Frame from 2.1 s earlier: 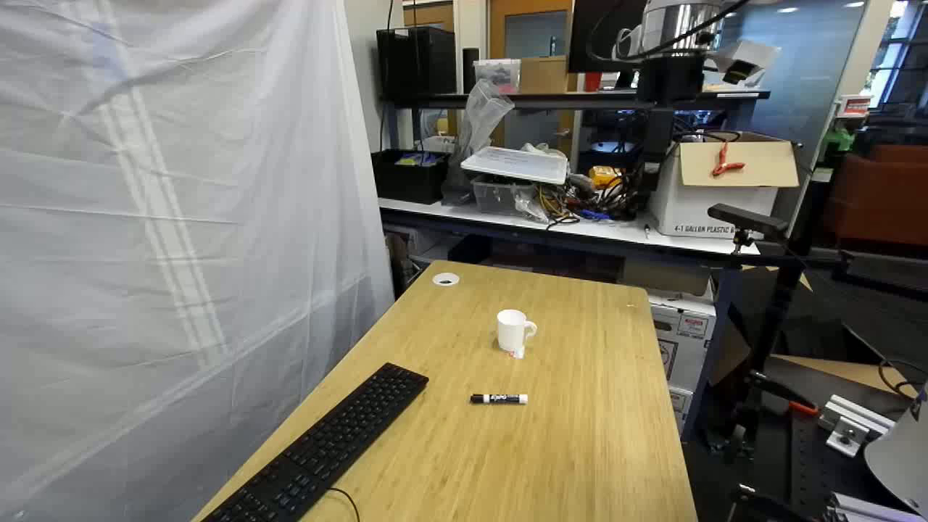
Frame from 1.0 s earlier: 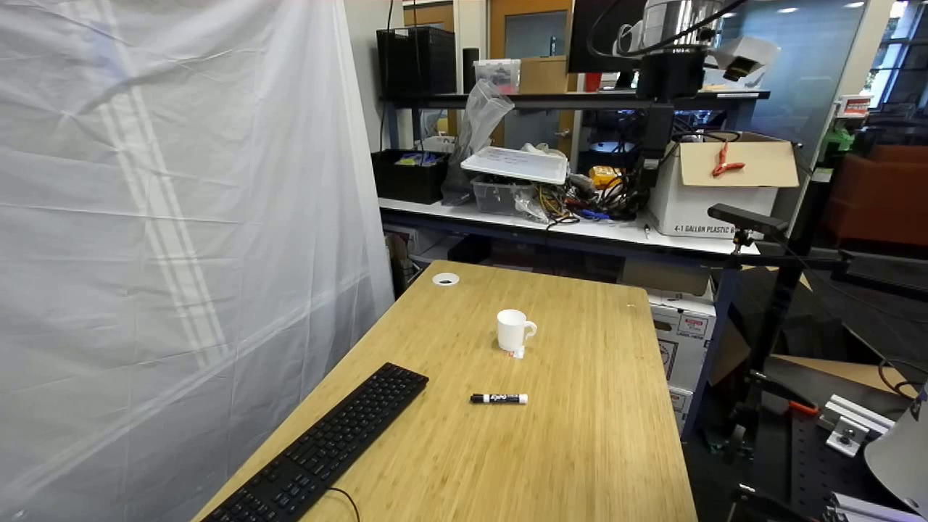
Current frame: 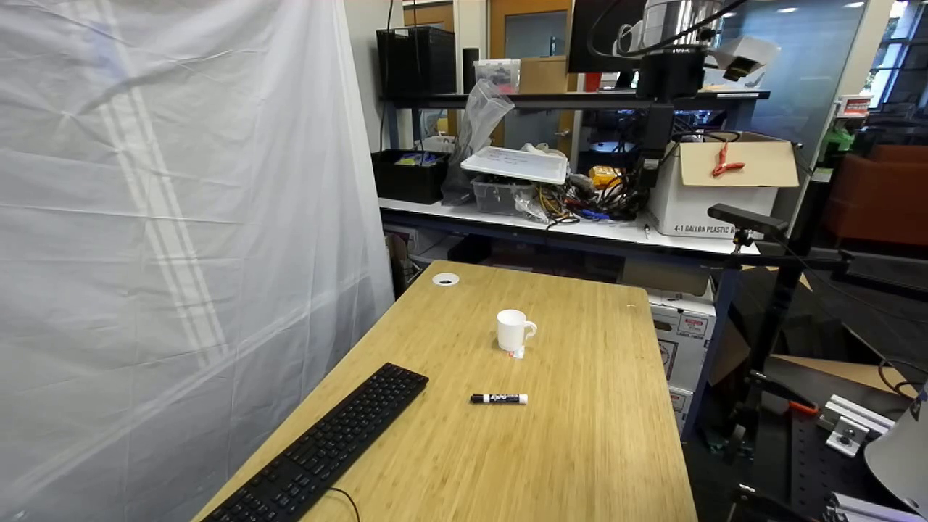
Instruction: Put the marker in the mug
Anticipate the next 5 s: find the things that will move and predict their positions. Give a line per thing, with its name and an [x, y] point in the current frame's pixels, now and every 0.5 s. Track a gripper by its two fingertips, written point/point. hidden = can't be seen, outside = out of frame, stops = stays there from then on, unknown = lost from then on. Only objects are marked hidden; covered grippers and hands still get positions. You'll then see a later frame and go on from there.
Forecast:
gripper: [648, 177]/[646, 185] [648, 177]/[646, 185] [648, 177]/[646, 185] [636, 192]/[633, 202] [597, 234]/[594, 250] [568, 266]/[566, 285] [538, 294]/[535, 316] [508, 310]/[507, 335] [507, 308]/[506, 332] [509, 314]/[508, 339] [506, 343]/[504, 369]

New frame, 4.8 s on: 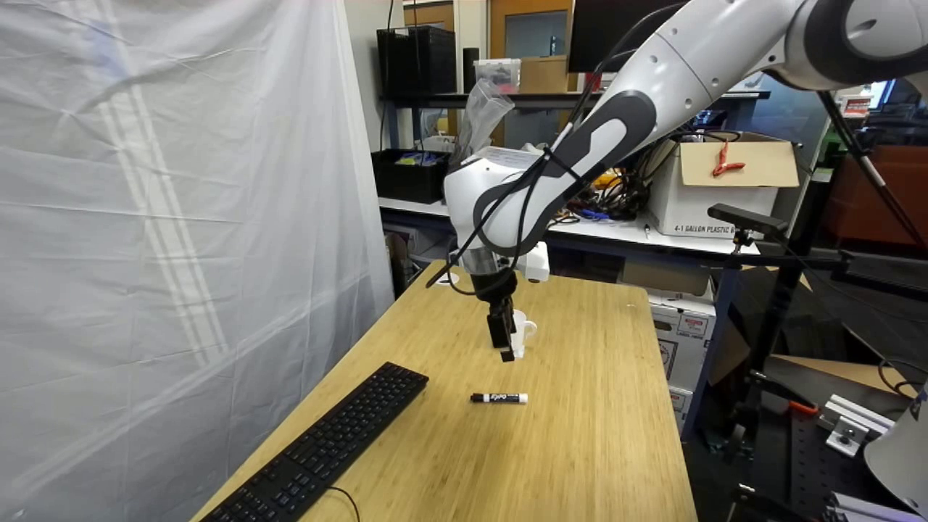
black and white marker: [499, 399] [499, 399] [499, 399] [499, 399] [499, 399] [499, 399] [498, 399] [496, 391] [490, 376] [491, 356] [502, 340]
gripper: [510, 332]/[509, 357] [500, 358]/[500, 385] [495, 378]/[497, 407] [491, 380]/[495, 410] [490, 384]/[494, 413] [487, 391]/[490, 415] [485, 398]/[486, 406] [484, 394]/[484, 400] [478, 367]/[475, 372] [476, 342]/[470, 346] [491, 322]/[484, 324]

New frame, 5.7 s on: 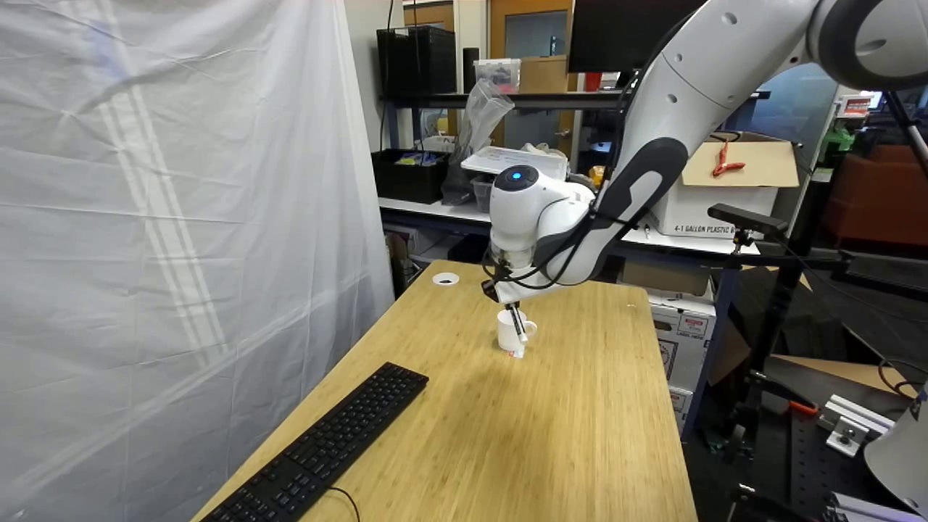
black and white marker: [516, 318] [517, 311] [527, 303] [520, 294] [514, 287] [513, 283] [513, 285] [514, 285] [513, 282] [508, 289] [505, 300]
gripper: [514, 304]/[507, 306] [515, 299]/[508, 300] [526, 288]/[519, 290] [517, 282]/[510, 285] [510, 274]/[504, 277] [510, 274]/[503, 277] [510, 275]/[503, 277] [510, 277]/[504, 279] [515, 266]/[508, 269] [504, 272]/[498, 275] [503, 284]/[497, 287]

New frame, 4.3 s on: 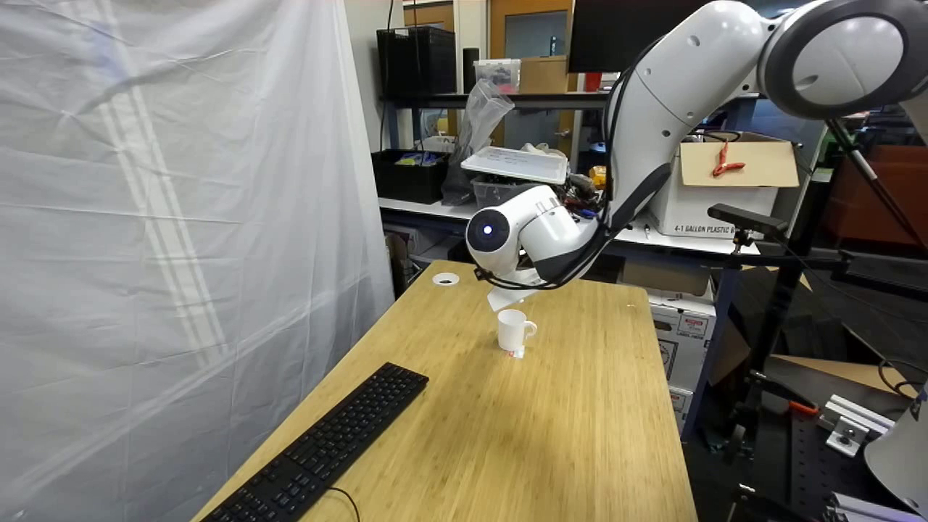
black and white marker: [509, 284] [505, 299] hidden hidden hidden hidden hidden [509, 320] stops
gripper: [507, 269]/[501, 272] [503, 280]/[497, 283] [501, 289]/[495, 292] [499, 293]/[493, 296] [499, 295]/[493, 298] [508, 291]/[486, 302] [510, 283]/[479, 299] [511, 273]/[479, 289] [505, 280]/[477, 302] [512, 290]/[488, 315] [511, 296]/[487, 319]

